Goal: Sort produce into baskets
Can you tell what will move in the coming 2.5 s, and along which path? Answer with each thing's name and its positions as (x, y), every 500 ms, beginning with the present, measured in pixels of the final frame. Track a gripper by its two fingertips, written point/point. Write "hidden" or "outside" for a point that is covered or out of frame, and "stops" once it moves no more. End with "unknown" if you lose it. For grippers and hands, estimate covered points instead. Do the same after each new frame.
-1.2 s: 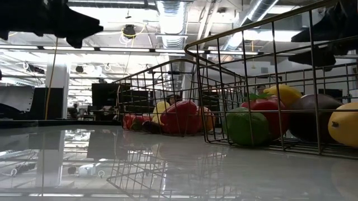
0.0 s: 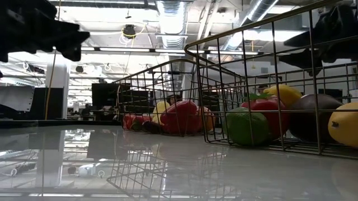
robot's left gripper: (91, 37)/(83, 32) (96, 46)/(92, 40) (97, 67)/(96, 63) stops
robot's right gripper: (283, 45)/(278, 61) (280, 53)/(278, 69) stops

